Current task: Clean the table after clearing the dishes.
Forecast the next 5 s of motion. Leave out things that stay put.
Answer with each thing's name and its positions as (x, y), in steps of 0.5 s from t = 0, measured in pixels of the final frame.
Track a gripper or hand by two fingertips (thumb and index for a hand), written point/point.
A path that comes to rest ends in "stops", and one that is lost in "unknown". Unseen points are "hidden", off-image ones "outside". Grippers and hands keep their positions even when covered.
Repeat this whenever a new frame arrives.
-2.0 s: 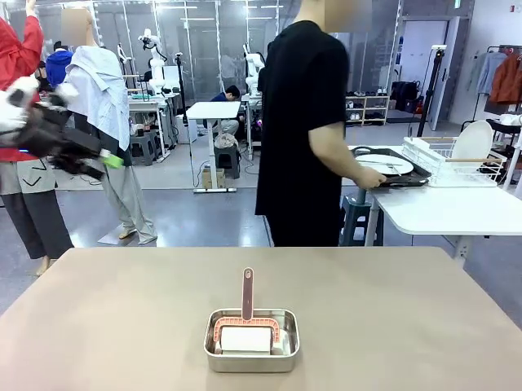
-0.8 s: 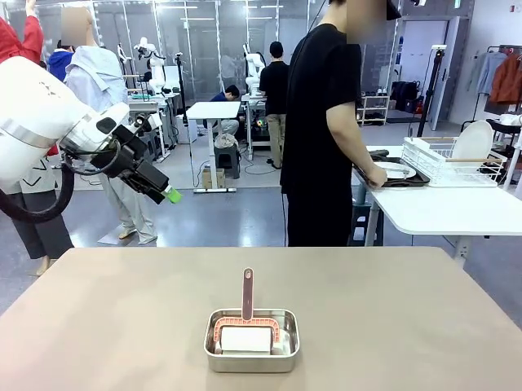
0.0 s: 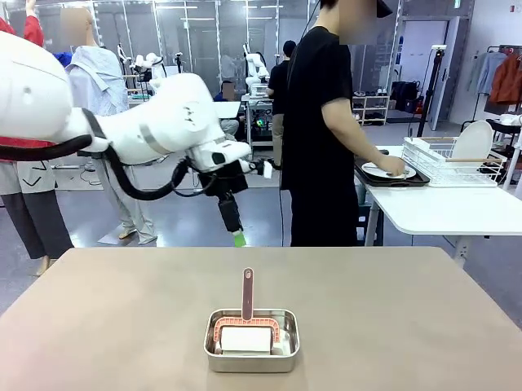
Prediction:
pink lint roller: (247, 321) (247, 321) (247, 321) (247, 321) (247, 321) (247, 321) (247, 318) (245, 305) (202, 273) (174, 262) (171, 268)
metal fork: (399, 173) (399, 173) (398, 143) (397, 115) (393, 121) (391, 118) (392, 120) (387, 115) (409, 110) (425, 119) (426, 135)
dark gray dishcloth: (371, 153) (368, 152) (382, 136) (396, 122) (393, 121) (389, 118) (390, 120) (386, 121) (374, 128) hidden hidden
hand on the left: (403, 169)/(400, 174) (404, 173)/(402, 178) (399, 147)/(398, 152) (392, 119)/(394, 124) (388, 117)/(389, 122) (384, 115)/(385, 120) (384, 114)/(386, 119) (382, 114)/(384, 119) (408, 113)/(410, 118) (415, 127)/(415, 131) (398, 151)/(395, 155)
robot's left gripper: (241, 244)/(240, 230) (251, 265)/(254, 251) (247, 278)/(251, 266) (249, 291)/(251, 281) (247, 302)/(249, 293) (246, 302)/(247, 297) (248, 298)/(248, 298) (245, 290)/(245, 288) (202, 240)/(198, 238) (162, 249)/(154, 249) (163, 248)/(155, 249)

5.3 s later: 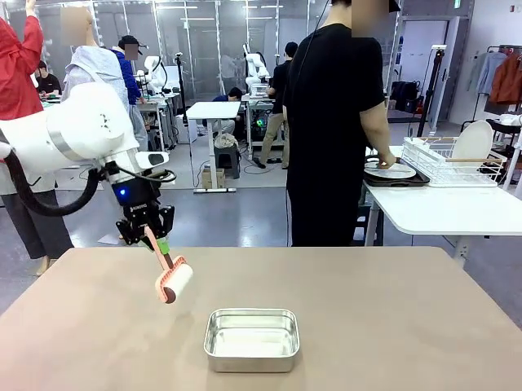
pink lint roller: (170, 271) (164, 280) (159, 288) (141, 289) (102, 278) (64, 267) (42, 258) (43, 254) (43, 252) (74, 217) (178, 214)
metal knife: (385, 169) (386, 153) (388, 137) (387, 128) (384, 127) (381, 126) (379, 125) (378, 122) (411, 113) (424, 136) (425, 147)
dark gray dishcloth: hidden hidden hidden (385, 131) (385, 130) (384, 129) (383, 127) (382, 125) (373, 127) hidden (363, 142)
hand on the left: (387, 165)/(383, 169) (388, 150)/(386, 154) (389, 135)/(389, 140) (388, 126)/(389, 130) (384, 124)/(385, 129) (380, 122)/(382, 127) (377, 122)/(379, 127) (377, 123)/(379, 128) (407, 117)/(410, 122) (425, 133)/(427, 137) (427, 140)/(426, 146)
robot's left gripper: (164, 252)/(156, 254) (175, 276)/(168, 279) (170, 280)/(163, 283) (124, 278)/(117, 281) (72, 273)/(64, 276) (43, 269)/(33, 270) (36, 232)/(26, 233) (37, 237)/(27, 237) (37, 236)/(27, 237) (57, 211)/(48, 210) (187, 194)/(182, 187)

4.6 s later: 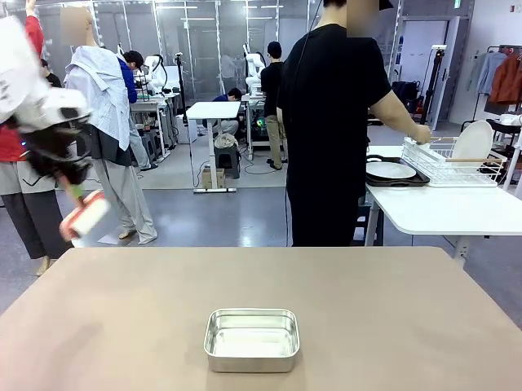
pink lint roller: (82, 208) (202, 215) (238, 264) (240, 273) (251, 302) (250, 314) stops
white plate: (388, 170) (388, 170) (388, 169) (386, 167) (385, 141) (393, 138) (398, 135) (399, 132) (396, 128) (445, 125) (470, 147)
dark gray dishcloth: hidden (363, 142) hidden (376, 135) (396, 129) (388, 126) (389, 124) (389, 123) (381, 124) hidden hidden
hand on the left: (427, 137)/(429, 142) (427, 141)/(425, 147) (397, 166)/(391, 171) (394, 166)/(388, 172) (385, 139)/(381, 146) (395, 131)/(392, 139) (399, 128)/(396, 136) (398, 126)/(396, 133) (397, 120)/(397, 128) (444, 120)/(440, 127) (475, 125)/(480, 124)
hand on the right: outside outside outside (369, 127)/(375, 130) (389, 124)/(392, 129) (380, 120)/(387, 124) (377, 119)/(387, 123) (375, 119)/(385, 123) (365, 118)/(376, 122) outside outside
robot's left gripper: (77, 194)/(69, 192) (205, 206)/(202, 199) (231, 258)/(231, 250) (236, 254)/(236, 246) (250, 289)/(252, 281) (251, 301)/(252, 293) (248, 302)/(250, 296) (246, 300)/(250, 284) (243, 285)/(247, 265) (239, 277)/(242, 253) (240, 277)/(243, 253)

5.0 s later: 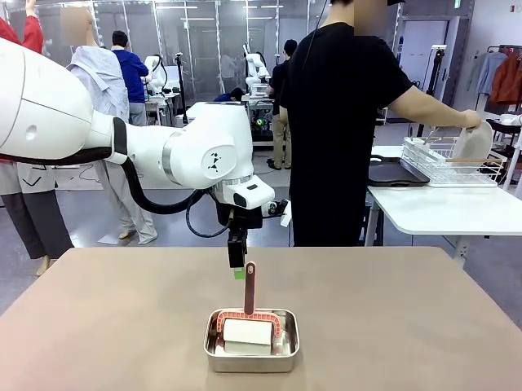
dark gray dishcloth: hidden hidden (363, 137) (362, 143) (361, 149) (364, 151) stops
hand on the left: (475, 125)/(480, 124) (475, 125)/(480, 128) (469, 144)/(467, 152) (401, 177)/(404, 182) (334, 209)/(341, 213) (335, 208)/(342, 211) (337, 208)/(344, 210) (341, 208)/(349, 209) (299, 212)/(304, 216) (246, 218)/(246, 225) (202, 222)/(200, 230)
hand on the right: outside outside outside outside (364, 142)/(368, 146) (361, 146)/(367, 151) (355, 145)/(358, 149) outside outside outside (292, 215)/(294, 222)
robot's left gripper: (240, 277)/(243, 253) (240, 277)/(243, 253) (226, 258)/(223, 243) (123, 200)/(114, 210) outside outside outside stops

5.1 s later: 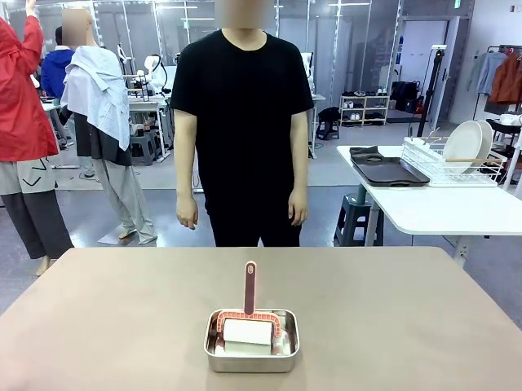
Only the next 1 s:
hand on the left: (196, 222)/(193, 230) (211, 226)/(209, 234) (224, 241)/(220, 249)
hand on the right: (290, 217)/(293, 225) (294, 235)/(296, 243) (316, 244)/(320, 252)

